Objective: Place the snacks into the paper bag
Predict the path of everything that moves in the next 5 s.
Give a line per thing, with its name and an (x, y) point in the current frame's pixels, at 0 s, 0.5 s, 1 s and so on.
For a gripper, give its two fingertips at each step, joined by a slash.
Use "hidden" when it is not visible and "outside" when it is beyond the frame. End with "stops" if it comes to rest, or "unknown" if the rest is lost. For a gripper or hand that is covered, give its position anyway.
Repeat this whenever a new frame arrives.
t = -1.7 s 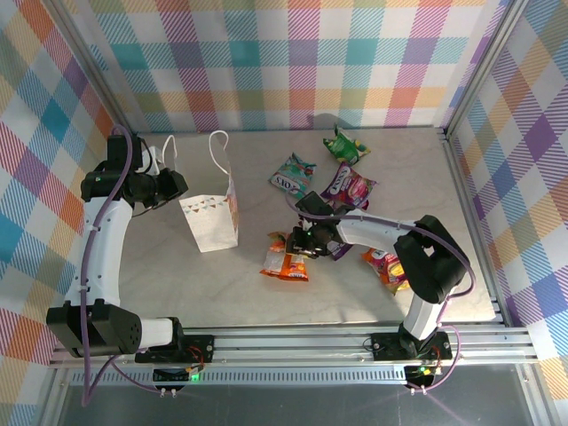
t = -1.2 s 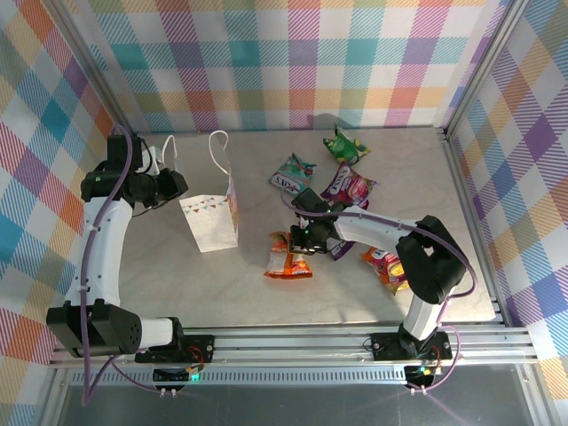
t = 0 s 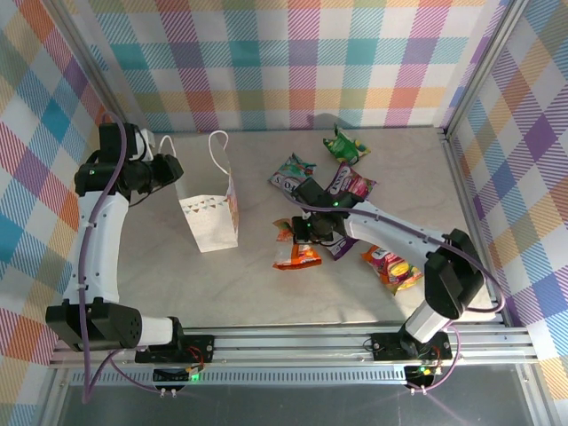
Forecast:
orange snack pack with white label: (296, 243) (294, 222) (286, 201) (272, 187) (258, 177) (237, 168) (213, 166) (195, 166) (193, 163) (191, 160) (190, 158)
robot's right gripper: (298, 239)/(300, 238) (300, 220)/(302, 220) (291, 194)/(292, 194) (277, 181)/(279, 181) (266, 173)/(268, 172) (244, 164)/(245, 164) (220, 159)/(222, 159) (197, 164)/(198, 163) (185, 169)/(186, 168) (199, 147)/(200, 147) (198, 155)/(198, 155)

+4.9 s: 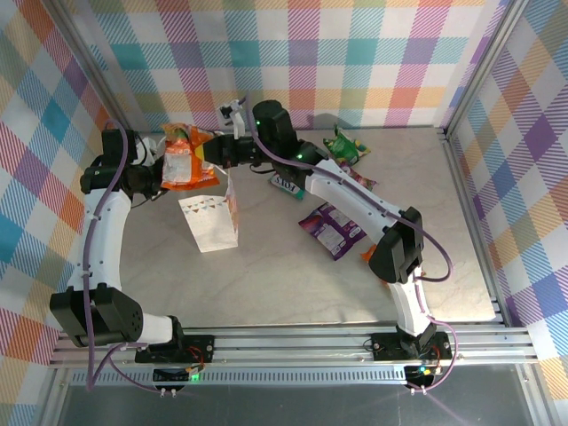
orange snack pack with white label: (189, 157) (196, 161) (202, 165) (209, 170) (211, 184) (213, 192) (216, 196) (218, 201) stops
robot's right gripper: (197, 153)/(198, 153) (198, 155)/(199, 155) (203, 160)/(205, 160) (216, 165)/(217, 165) (217, 167)/(220, 166) (214, 162)/(227, 156) (222, 165)/(237, 159) (258, 174)/(277, 166) (316, 187)/(338, 186) (362, 205)/(385, 214) (384, 235)/(406, 254)

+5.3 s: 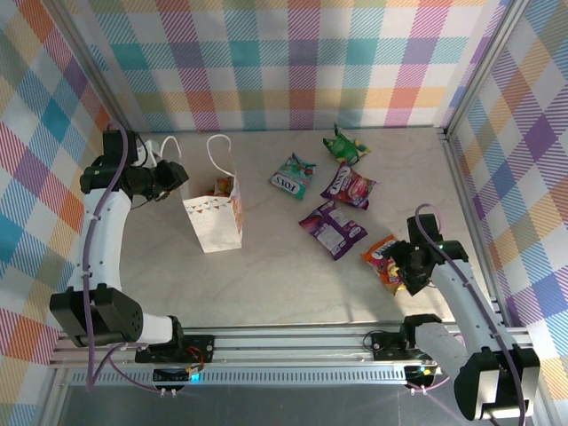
orange Fox's fruit candy pack: (393, 264) (393, 264) (393, 265) (391, 265) (392, 265) (394, 262) (396, 258) (398, 253) (389, 235) (373, 214) (344, 189)
robot's left gripper: (180, 184)/(187, 178) (181, 184)/(188, 179) (182, 185)/(189, 179) (182, 183)/(189, 177) (182, 183)/(190, 178) (182, 182)/(190, 176) (182, 181)/(190, 175) (177, 176)/(187, 169) (174, 175)/(184, 168) (174, 170)/(181, 166) (166, 172)/(172, 167)
robot's right gripper: (388, 259)/(405, 282) (388, 265)/(404, 291) (387, 266)/(403, 293) (382, 270)/(397, 295) (386, 278)/(393, 290) (390, 278)/(393, 283) (395, 273)/(397, 275) (397, 262)/(398, 263) (395, 244)/(395, 245) (377, 226)/(378, 227) (352, 204)/(353, 205)

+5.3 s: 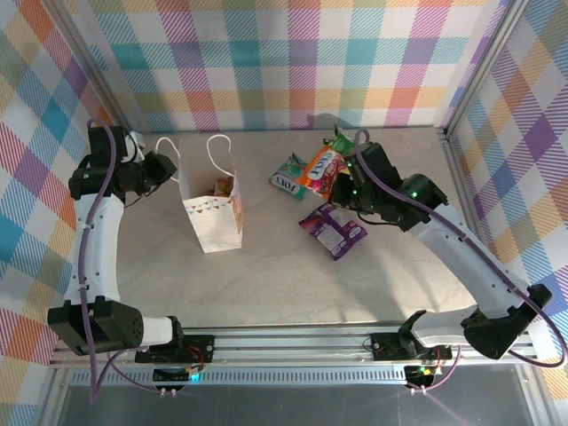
orange Fox's fruit candy pack: (328, 175) (289, 156) (247, 145) (223, 147) (201, 154) (188, 158) (195, 156) (207, 155) (210, 154) (210, 153) (213, 150)
robot's right gripper: (336, 190)/(336, 191) (301, 173)/(302, 173) (262, 160)/(263, 160) (243, 163)/(244, 162) (220, 168)/(220, 167) (204, 165)/(205, 165) (211, 163)/(211, 163) (228, 161)/(228, 161) (228, 163)/(229, 163) (227, 161)/(228, 161) (231, 156)/(231, 155)

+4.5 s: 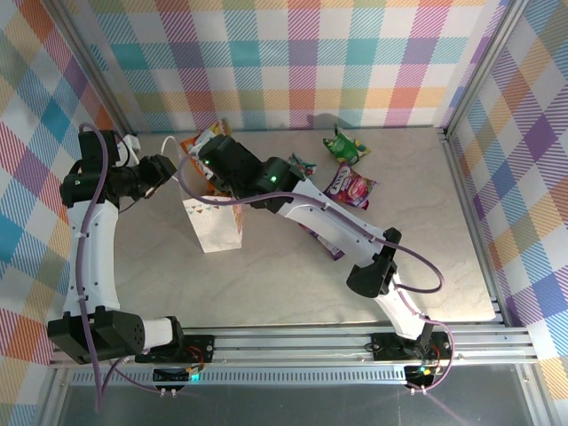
orange Fox's fruit candy pack: (210, 153) (213, 150) (214, 149) (204, 170) hidden (214, 197) stops
robot's left gripper: (163, 179)/(172, 170) (164, 173)/(170, 167) (163, 171)/(166, 168) (163, 171)/(167, 168) (164, 172)/(167, 168) (164, 172)/(168, 169) (164, 173)/(168, 170) (165, 176)/(168, 173) (163, 180)/(167, 176) stops
robot's right gripper: (227, 161)/(228, 160) (230, 156)/(231, 155) (229, 152)/(230, 151) (219, 174)/(224, 166) (215, 178)/(228, 157) (222, 168)/(238, 152) (232, 159)/(250, 148) (276, 154)/(297, 149) (327, 171)/(349, 174) (362, 188)/(385, 199) (368, 192)/(388, 206)

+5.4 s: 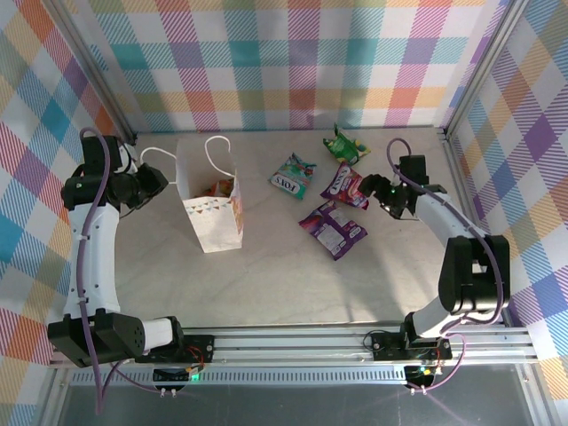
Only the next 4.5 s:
magenta Fox's berry candy pack: (349, 186) (349, 186) (349, 186) (348, 184) (349, 184) (351, 184) (348, 176) (334, 164) (305, 150) (279, 142)
robot's left gripper: (158, 187)/(163, 183) (157, 189)/(162, 186) (155, 190)/(160, 186) (155, 190)/(160, 186) (155, 188)/(160, 184) (157, 188)/(162, 184) (157, 185)/(163, 179) (151, 170)/(163, 163) (150, 163)/(162, 157) (152, 161)/(156, 159)
robot's right gripper: (363, 190)/(382, 205) (358, 188)/(378, 203) (353, 183)/(371, 197) (352, 184)/(361, 190) (354, 185)/(357, 187) (353, 186)/(355, 187) (351, 176)/(353, 177) (340, 164)/(342, 164) (309, 150)/(311, 150) (286, 144)/(289, 143)

